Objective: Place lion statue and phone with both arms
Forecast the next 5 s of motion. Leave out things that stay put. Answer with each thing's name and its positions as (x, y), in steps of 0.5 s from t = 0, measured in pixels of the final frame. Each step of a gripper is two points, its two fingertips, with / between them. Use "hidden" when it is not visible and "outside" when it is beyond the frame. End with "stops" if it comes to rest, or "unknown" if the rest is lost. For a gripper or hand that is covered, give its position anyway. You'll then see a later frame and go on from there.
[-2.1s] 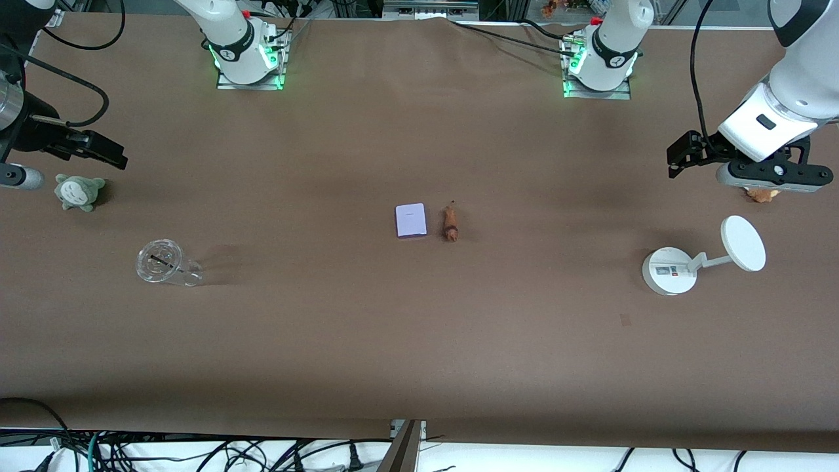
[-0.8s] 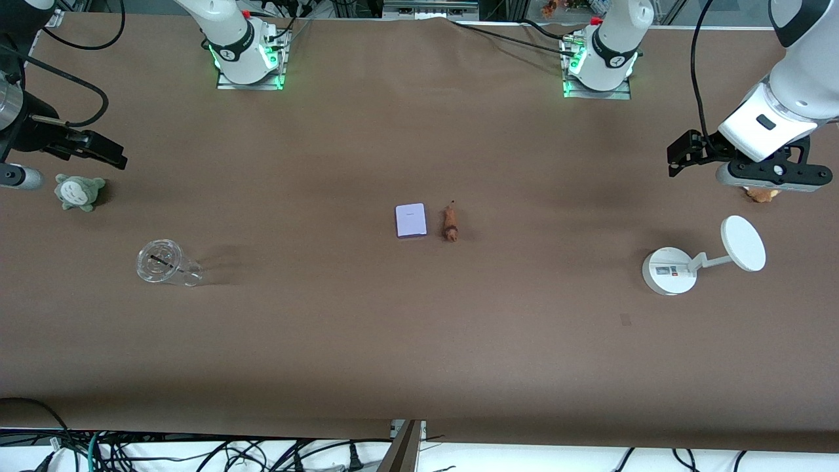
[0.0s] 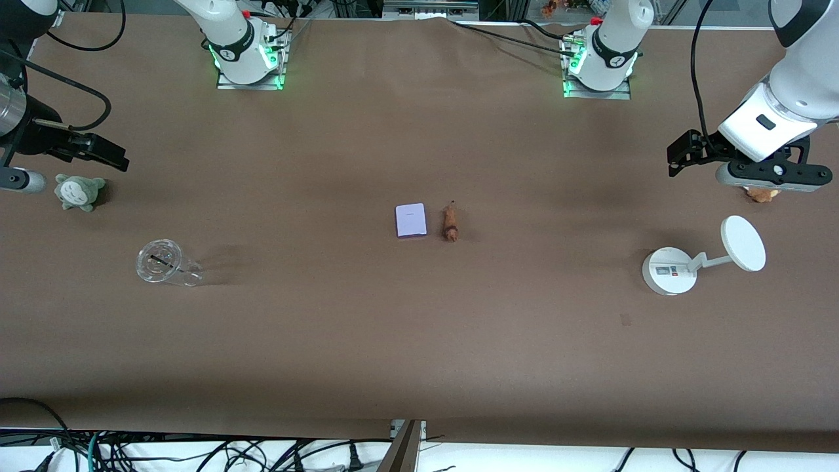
robot's left gripper: (672, 172)/(724, 177) (670, 172)/(723, 177) (670, 172)/(723, 177) (654, 164)/(706, 172) (611, 171)/(658, 179) (544, 211)/(586, 213) (458, 216)/(494, 216) (434, 220)/(468, 219) (445, 224)/(458, 224) (502, 232)/(515, 231) (599, 255)/(613, 256)
robot's right gripper: (75, 158)/(125, 167) (76, 159)/(125, 167) (84, 163)/(133, 171) (87, 166)/(136, 174) (96, 173)/(144, 181) (101, 175)/(149, 182) (105, 178)/(153, 185) (106, 181)/(154, 184) (118, 189)/(166, 191) (189, 227)/(234, 224) (294, 242)/(333, 235)

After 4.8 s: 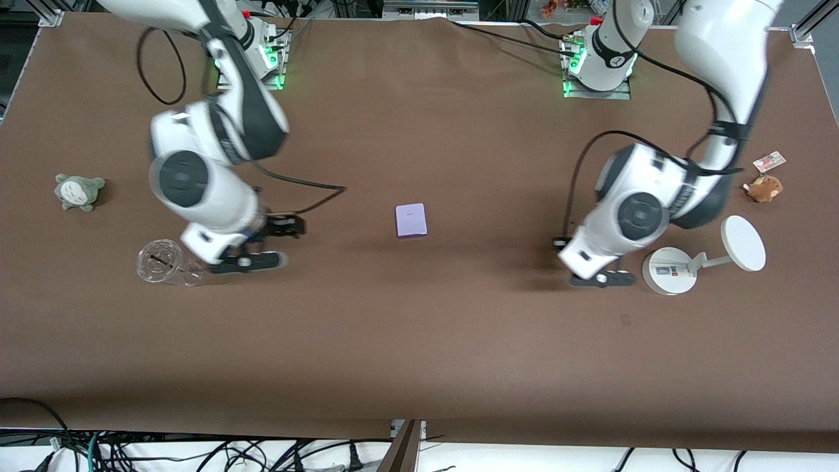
lavender folded phone: (412, 220) (412, 220) (412, 220) (412, 220) (412, 220) (412, 220) (412, 220) (410, 222) (359, 260) (319, 276) (285, 278)
robot's left gripper: (568, 250)/(581, 250) (614, 253)/(628, 254) (609, 254)/(624, 255) (604, 253)/(640, 256) (625, 233)/(669, 237) (663, 197)/(717, 198) (691, 188)/(747, 186) (702, 171)/(756, 166) stops
robot's right gripper: (254, 239)/(296, 235) (339, 239)/(374, 232) (382, 223)/(415, 217) (393, 219)/(426, 213) (396, 219)/(429, 213) (396, 219)/(428, 214) (396, 222)/(429, 216) (398, 225)/(426, 221) (362, 254)/(392, 254) (272, 291)/(303, 297) (242, 289)/(273, 292)

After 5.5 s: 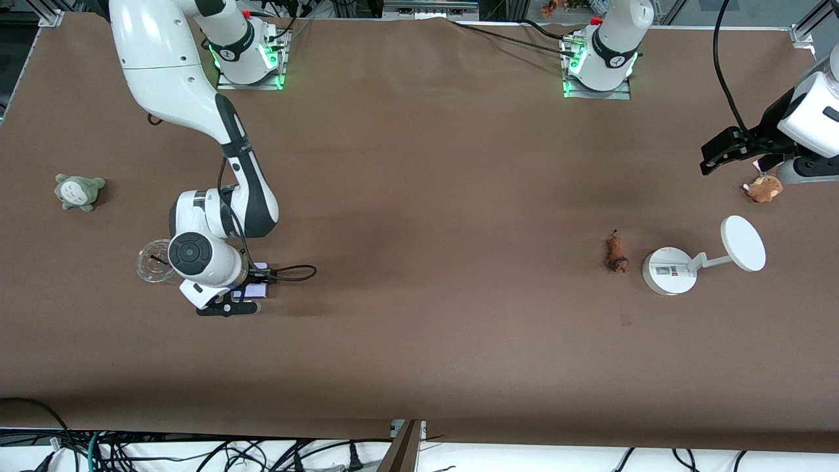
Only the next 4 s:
robot's right gripper: (237, 282)/(267, 281) (236, 275)/(266, 272) (232, 274)/(261, 271) (231, 273)/(261, 270) (226, 275)/(261, 271) (218, 283)/(255, 278) (172, 280)/(215, 276) (120, 246)/(166, 243) (60, 181)/(110, 179)

